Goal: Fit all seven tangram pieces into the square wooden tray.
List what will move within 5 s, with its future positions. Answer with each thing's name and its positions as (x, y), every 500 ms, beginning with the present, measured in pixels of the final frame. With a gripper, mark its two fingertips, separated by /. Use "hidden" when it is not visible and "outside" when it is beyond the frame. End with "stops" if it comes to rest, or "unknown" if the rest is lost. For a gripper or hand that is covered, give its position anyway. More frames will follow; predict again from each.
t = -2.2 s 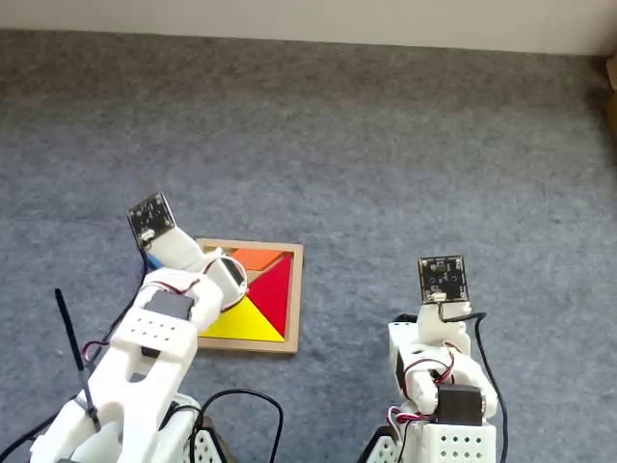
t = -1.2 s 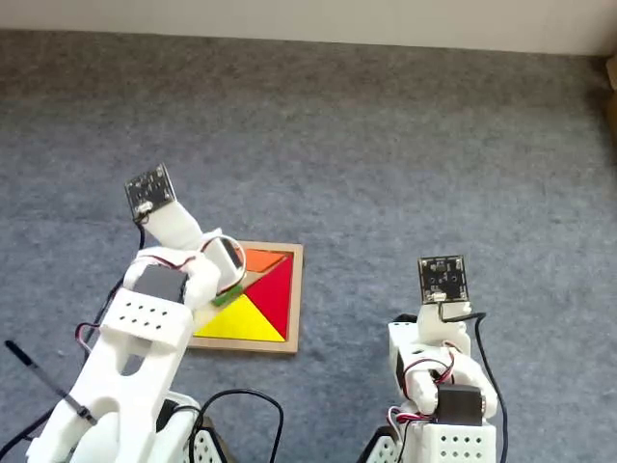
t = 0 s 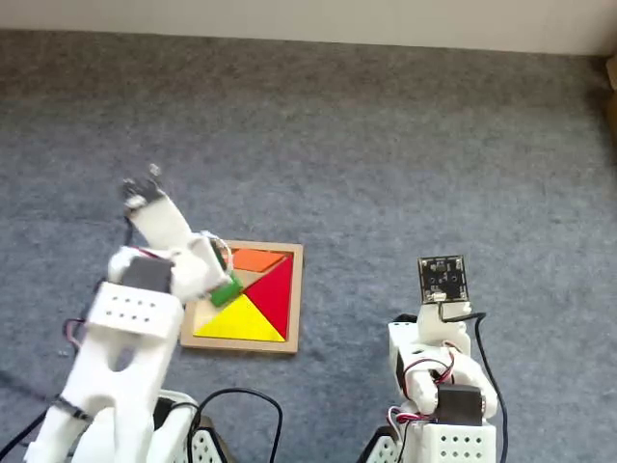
small blue triangle: hidden hidden hidden hidden (168, 267) (175, 277) (177, 288) stops
left gripper: (189, 273)/(215, 260) (146, 277)/(174, 265) (147, 292)/(205, 282) (144, 275)/(201, 261) (145, 262)/(193, 247) (154, 268)/(175, 261) (157, 282)/(188, 276) (171, 307)/(218, 297) (159, 295)/(207, 282) (142, 291)/(189, 272) (104, 318)/(153, 290)

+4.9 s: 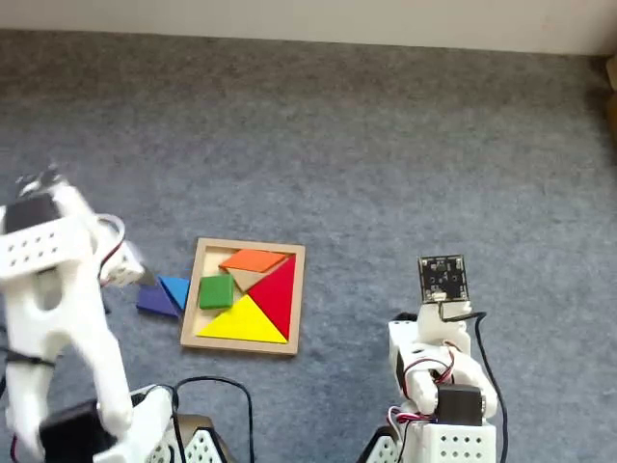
green square piece: (216, 291) (216, 291) (216, 291) hidden hidden hidden (228, 300) hidden hidden hidden (228, 294)
left gripper: (106, 312)/(156, 284) (96, 342)/(139, 315) (99, 347)/(142, 320) (94, 348)/(135, 323) (94, 348)/(135, 323) (94, 348)/(135, 323) (94, 348)/(135, 323) (94, 348)/(135, 323) (89, 352)/(130, 325) (83, 357)/(122, 329) (76, 362)/(113, 332)
right gripper: (398, 318)/(412, 317) (367, 297)/(379, 291) (238, 313)/(249, 299) (208, 314)/(228, 283) (215, 314)/(231, 283) (220, 313)/(234, 283) (222, 299)/(236, 274) (223, 300)/(237, 277) (213, 305)/(228, 281) (194, 305)/(211, 280) (176, 304)/(195, 279)

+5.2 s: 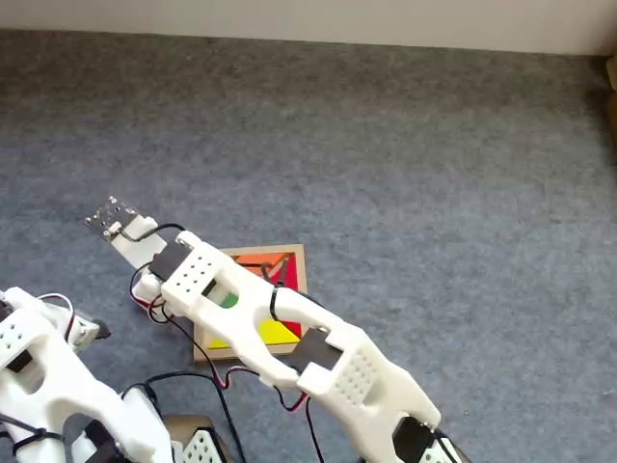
small blue triangle: hidden hidden hidden (194, 287) (204, 300) hidden hidden hidden (216, 317) (216, 327) (215, 334)
right gripper: (169, 304)/(189, 279) (168, 304)/(190, 280) (173, 304)/(190, 281) (182, 298)/(198, 277) (192, 308)/(211, 288) (195, 315)/(216, 296) (196, 321)/(219, 303) (202, 318)/(226, 301) (207, 319)/(231, 303) (209, 325)/(234, 308) (220, 327)/(245, 309)

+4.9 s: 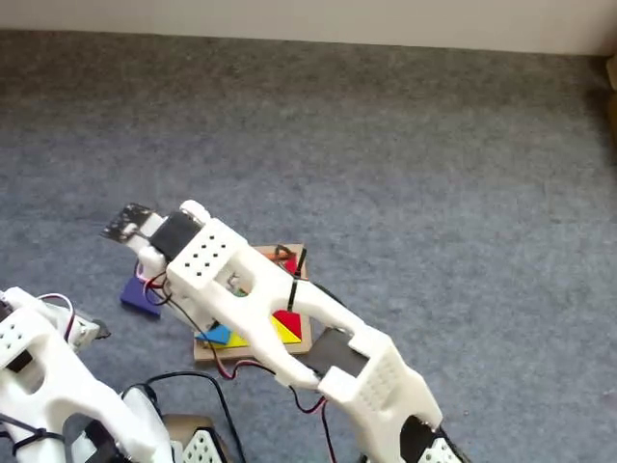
small blue triangle: (215, 334) (215, 334) (213, 331) (211, 327) (209, 329) (207, 330) (205, 331) (202, 334) (202, 334) hidden hidden
right gripper: (211, 325)/(239, 307) (244, 333)/(263, 315) (239, 322)/(259, 304) (233, 311)/(253, 294) (226, 310)/(247, 292) (221, 304)/(242, 285) (222, 306)/(242, 287) (224, 316)/(245, 297) (207, 330)/(228, 306) (200, 340)/(216, 314) (207, 339)/(216, 312)

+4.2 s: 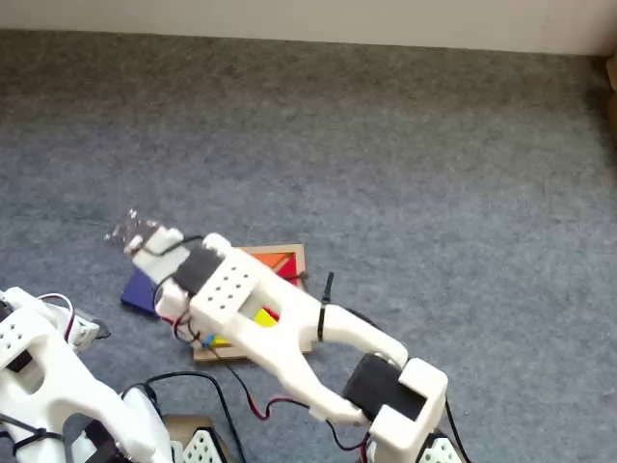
small blue triangle: (202, 334) hidden hidden hidden hidden hidden hidden hidden (212, 324) stops
right gripper: (196, 341)/(216, 314) (202, 340)/(216, 313) (209, 338)/(216, 312) (216, 337)/(216, 311) (216, 337)/(212, 313) (216, 337)/(209, 314) (219, 334)/(211, 312) (221, 334)/(211, 311) (226, 332)/(214, 308) (234, 307)/(233, 284) (250, 291)/(256, 270)

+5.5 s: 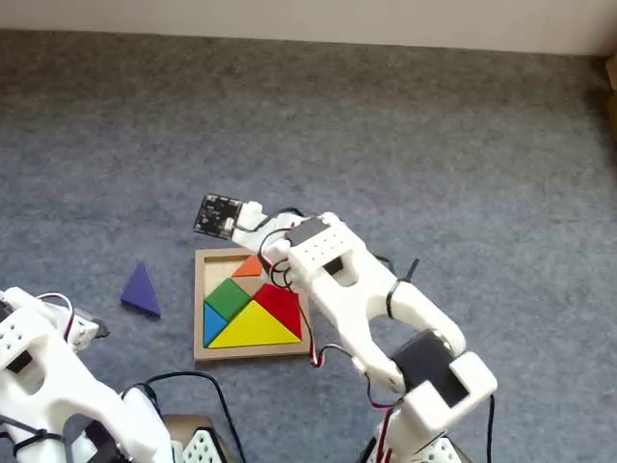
left gripper: (73, 365)/(110, 334) (48, 345)/(87, 314) (60, 301)/(121, 284) (94, 292)/(171, 287) (112, 294)/(167, 290) (116, 280)/(176, 279) (121, 267)/(185, 268) (122, 266)/(187, 267) (118, 286)/(179, 281) (114, 305)/(172, 295) (116, 308)/(166, 300)
right gripper: (277, 287)/(283, 267) (316, 304)/(327, 287) (372, 321)/(385, 313) (374, 316)/(388, 311) stops

